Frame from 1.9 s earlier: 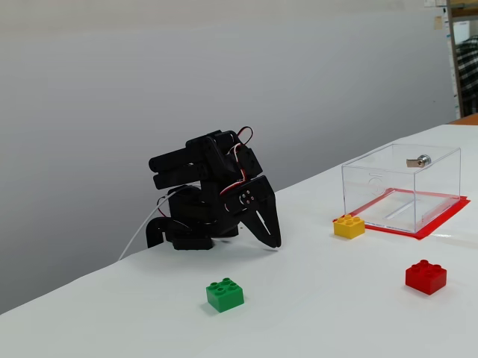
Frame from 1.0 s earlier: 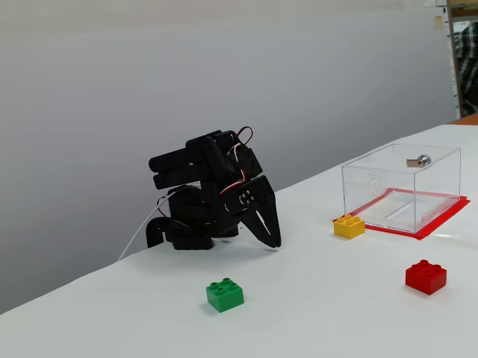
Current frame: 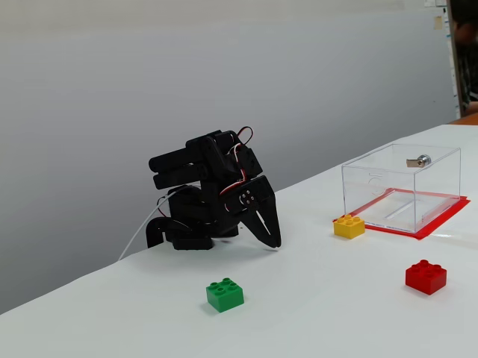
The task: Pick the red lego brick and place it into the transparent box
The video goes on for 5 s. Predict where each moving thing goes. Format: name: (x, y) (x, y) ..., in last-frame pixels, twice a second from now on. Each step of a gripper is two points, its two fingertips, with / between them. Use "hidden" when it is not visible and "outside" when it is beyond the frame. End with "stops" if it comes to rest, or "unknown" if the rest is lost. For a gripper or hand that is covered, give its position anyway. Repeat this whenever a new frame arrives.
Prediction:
gripper: (269, 254)/(269, 254) (269, 254)/(269, 254) (294, 201)/(294, 201) (317, 188)/(317, 188) (347, 204)/(347, 204) (373, 217)/(373, 217) (394, 235)/(386, 241) (404, 238)/(386, 255) (416, 249)/(395, 271) (430, 263)/(411, 286) (426, 274)/(406, 297)

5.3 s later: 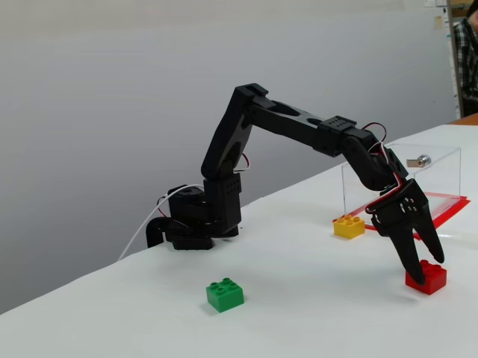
red lego brick: (426, 277) (426, 277) (426, 277) (430, 274) (432, 249) (433, 219) (434, 189) (424, 146) (415, 123) (410, 122) (409, 142)
gripper: (430, 274)/(411, 298) (430, 275)/(411, 298) (429, 276)/(409, 300) (428, 278)/(414, 294) (428, 278)/(418, 290) (435, 260)/(426, 271) (431, 195)/(425, 203) (413, 148)/(411, 153) (407, 126)/(412, 129) (391, 125)/(399, 127) (394, 145)/(402, 147)

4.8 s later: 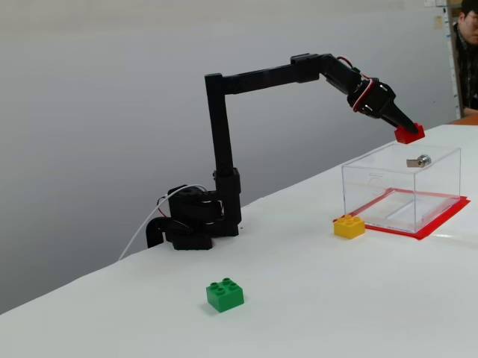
red lego brick: (409, 133) (408, 155) (406, 177) (406, 190) stops
gripper: (394, 141)/(402, 143) (392, 145)/(401, 147) (390, 144)/(406, 148) (387, 146)/(388, 146) (391, 117)/(391, 117) (348, 103)/(348, 103) (295, 141)/(295, 141) (299, 193)/(299, 193) (306, 232)/(306, 232) (281, 251)/(281, 251) (274, 252)/(274, 252)

